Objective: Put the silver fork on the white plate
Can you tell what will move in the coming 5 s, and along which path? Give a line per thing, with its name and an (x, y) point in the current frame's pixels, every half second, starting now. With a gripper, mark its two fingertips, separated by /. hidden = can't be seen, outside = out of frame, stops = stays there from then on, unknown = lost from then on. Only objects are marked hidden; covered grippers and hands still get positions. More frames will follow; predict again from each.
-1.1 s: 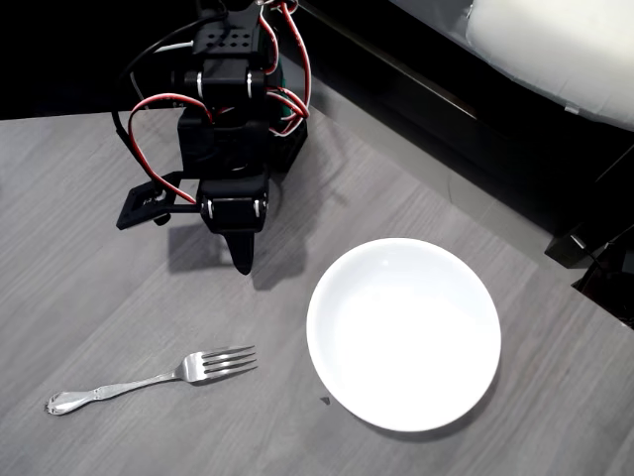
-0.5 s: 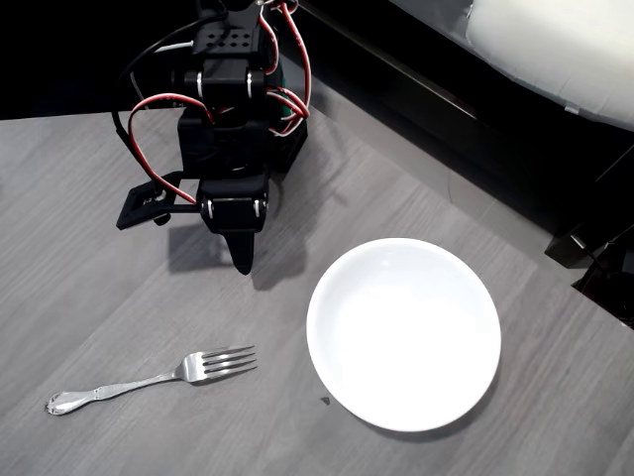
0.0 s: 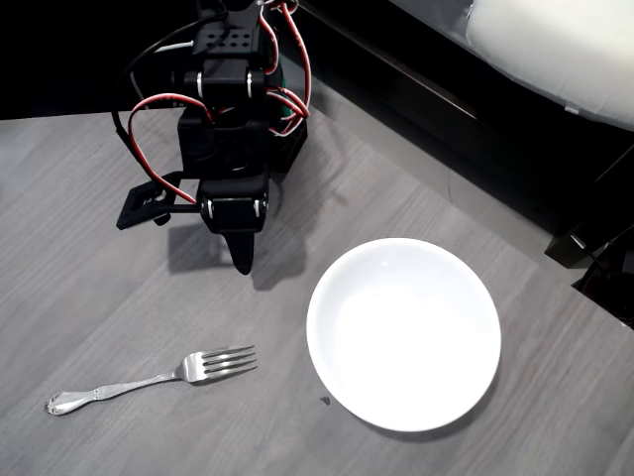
gripper: (245, 270)/(245, 270) (245, 270)/(245, 270) (244, 270)/(244, 270) (216, 274)/(216, 274) (181, 327)/(181, 334) (191, 341)/(196, 393) (195, 357)/(200, 408) (195, 355)/(200, 399) (195, 361)/(198, 385) (194, 364)/(195, 380) (191, 355)/(193, 372)

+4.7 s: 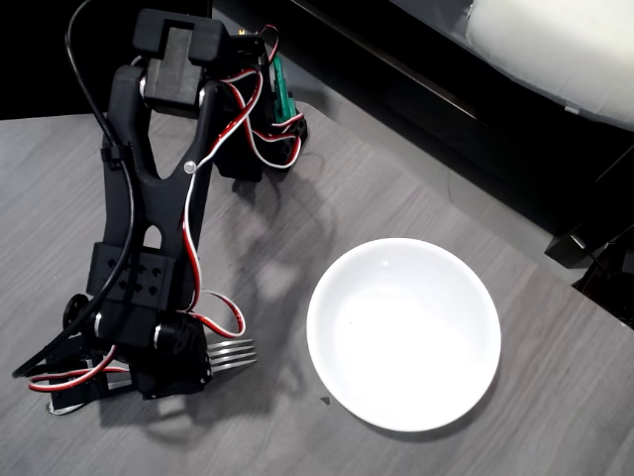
silver fork: (153, 378) (154, 372) (246, 346) (365, 331) (360, 358) stops
gripper: (195, 359)/(197, 375) (194, 349)/(196, 367) (290, 314)/(296, 331) (392, 293)/(404, 307) (394, 317)/(404, 331) (395, 321)/(430, 370) (390, 308)/(432, 367) (302, 308)/(302, 315) (269, 280)/(269, 280) (253, 283)/(253, 283) (239, 277)/(239, 277)

